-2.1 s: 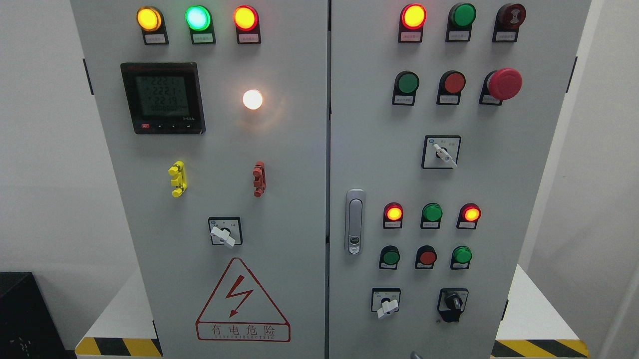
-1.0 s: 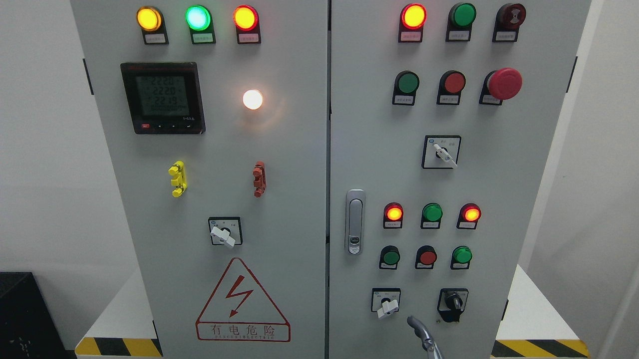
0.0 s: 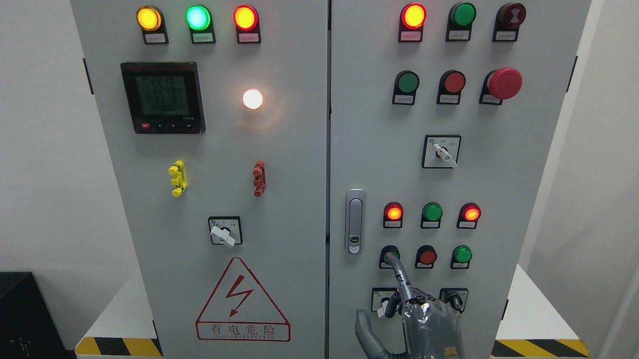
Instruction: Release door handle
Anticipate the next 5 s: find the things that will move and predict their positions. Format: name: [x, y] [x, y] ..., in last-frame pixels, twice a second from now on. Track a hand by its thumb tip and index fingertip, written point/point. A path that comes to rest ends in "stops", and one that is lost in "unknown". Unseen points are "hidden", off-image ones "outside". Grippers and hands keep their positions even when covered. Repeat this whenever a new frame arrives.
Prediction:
grey robot hand: [361, 312]/[388, 256] [354, 307]/[377, 252] [346, 303]/[365, 247] [339, 299]/[355, 243] [339, 297]/[355, 243] [338, 296]/[354, 242] [337, 295]/[353, 242] [337, 298]/[353, 245] [337, 302]/[353, 247] stops

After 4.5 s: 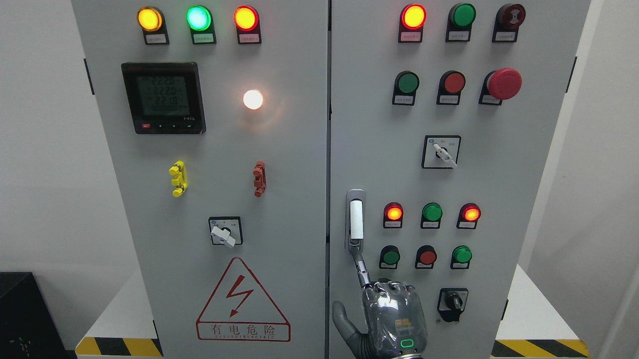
grey robot hand: [336, 303]/[353, 248] [338, 299]/[353, 251] [338, 296]/[355, 257] [339, 294]/[363, 279] [344, 285]/[376, 293] [345, 262]/[381, 270] [344, 247]/[379, 255] [343, 239]/[378, 246] [345, 238]/[378, 245] [348, 236]/[379, 245] [350, 234]/[380, 245]

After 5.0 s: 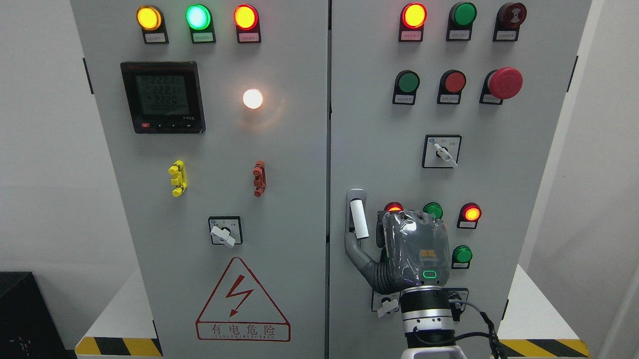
silver door handle: [359, 218] [361, 218] [363, 218] [365, 217] [366, 216] [367, 215] [368, 213] stops
grey robot hand: [350, 234]/[380, 245] [353, 233]/[382, 245] [356, 232]/[385, 245] [360, 230]/[387, 245] [363, 229]/[389, 245] [367, 228]/[391, 244] [370, 227]/[394, 243] [373, 225]/[397, 241] [376, 223]/[400, 240] [378, 224]/[402, 240] [384, 236]/[406, 249]

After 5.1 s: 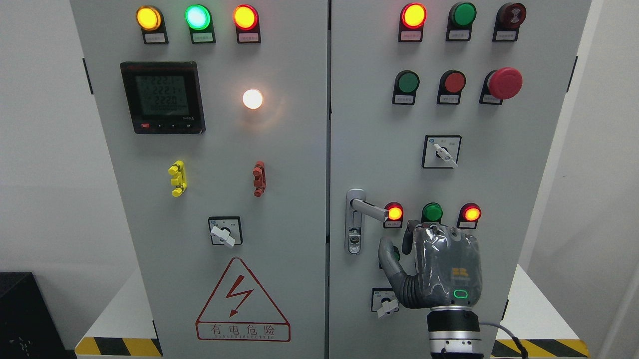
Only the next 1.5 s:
grey robot hand: [385, 239]/[406, 251] [404, 260]/[423, 242] [438, 252]/[469, 202] [461, 240]/[499, 182]

